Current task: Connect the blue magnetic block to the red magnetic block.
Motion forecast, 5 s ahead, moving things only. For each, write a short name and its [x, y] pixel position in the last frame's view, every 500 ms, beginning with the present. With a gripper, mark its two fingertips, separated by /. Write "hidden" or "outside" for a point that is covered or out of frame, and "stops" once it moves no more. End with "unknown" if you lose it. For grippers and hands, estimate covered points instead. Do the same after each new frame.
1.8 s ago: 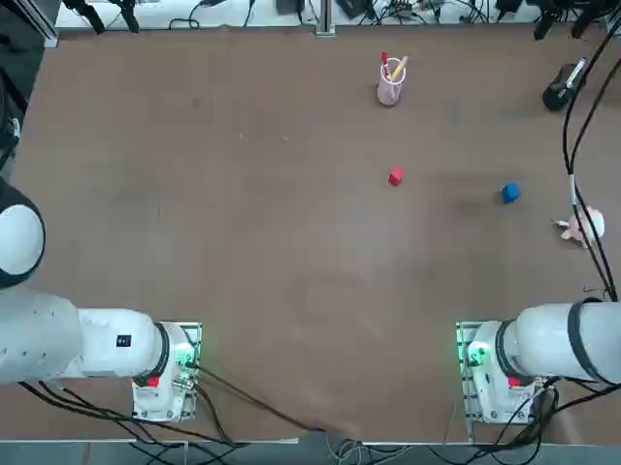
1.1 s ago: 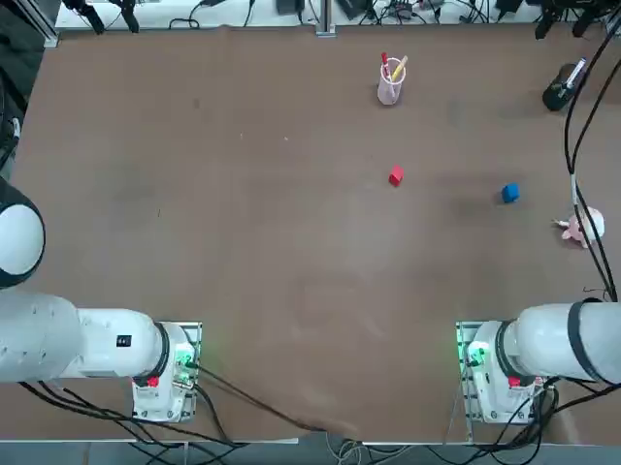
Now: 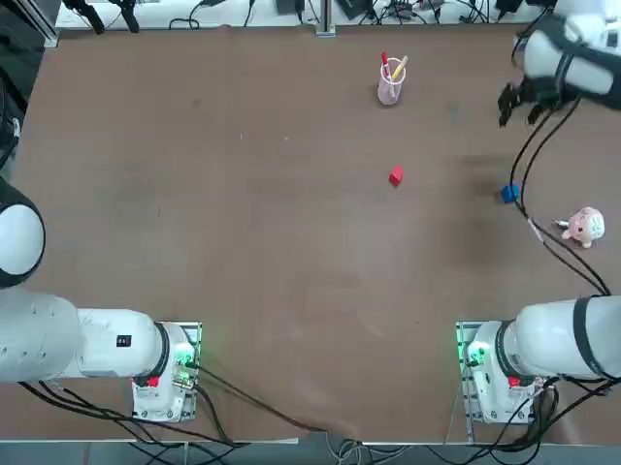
blue magnetic block: [510, 193] [510, 193] [510, 193] [510, 193] [510, 193] [510, 193] [510, 193] [511, 187] [506, 158] [500, 141] [494, 142]
right gripper: [502, 125]/[531, 123] [494, 158]/[521, 153] [497, 172]/[523, 167] [498, 184]/[523, 179] [497, 191]/[522, 187] [498, 195]/[520, 191] [502, 199]/[519, 194] [503, 192]/[520, 188] [498, 163]/[516, 159] [491, 146]/[509, 143] [486, 147]/[503, 144]

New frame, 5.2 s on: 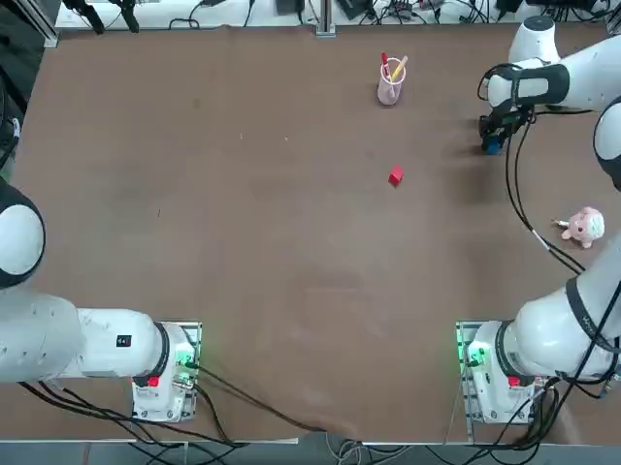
right gripper: [484, 150]/[502, 146] [482, 148]/[504, 144] [467, 140]/[492, 138] [441, 127]/[466, 130] [414, 113]/[440, 122] [395, 135]/[417, 150] [386, 152]/[406, 170] [386, 163]/[407, 181] [387, 166]/[407, 183] stops

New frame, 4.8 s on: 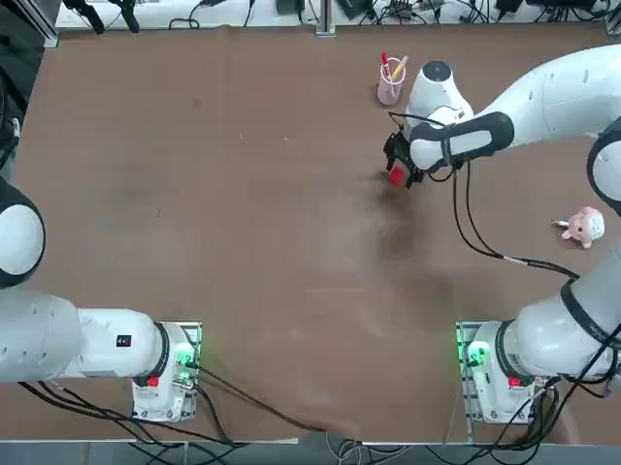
red magnetic block: [396, 176] [396, 176] [396, 176] [398, 175] [403, 167] [421, 139] [444, 128] [470, 122] [471, 129] [472, 136] [473, 142]
right gripper: [388, 170]/[408, 187] [387, 171]/[407, 187] [387, 172]/[406, 189] [389, 173]/[403, 187] [395, 166]/[406, 179] [413, 136]/[422, 151] [439, 124]/[444, 140] [466, 117]/[468, 135] [467, 124]/[469, 141] [468, 130]/[470, 148] [469, 137]/[472, 154]

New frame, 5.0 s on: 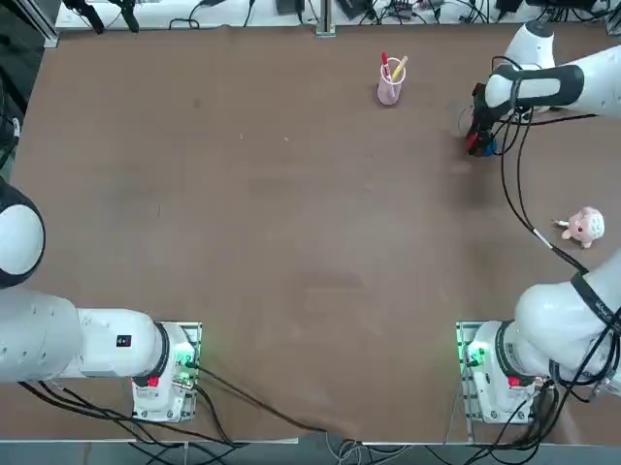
right gripper: [469, 137]/[472, 154] [470, 137]/[474, 155] [471, 138]/[475, 154] [472, 137]/[477, 154] [474, 129]/[479, 151] [477, 113]/[486, 139] [486, 84]/[504, 108] [504, 58]/[531, 73] [510, 40]/[543, 49] [505, 32]/[540, 37] [499, 23]/[536, 24]

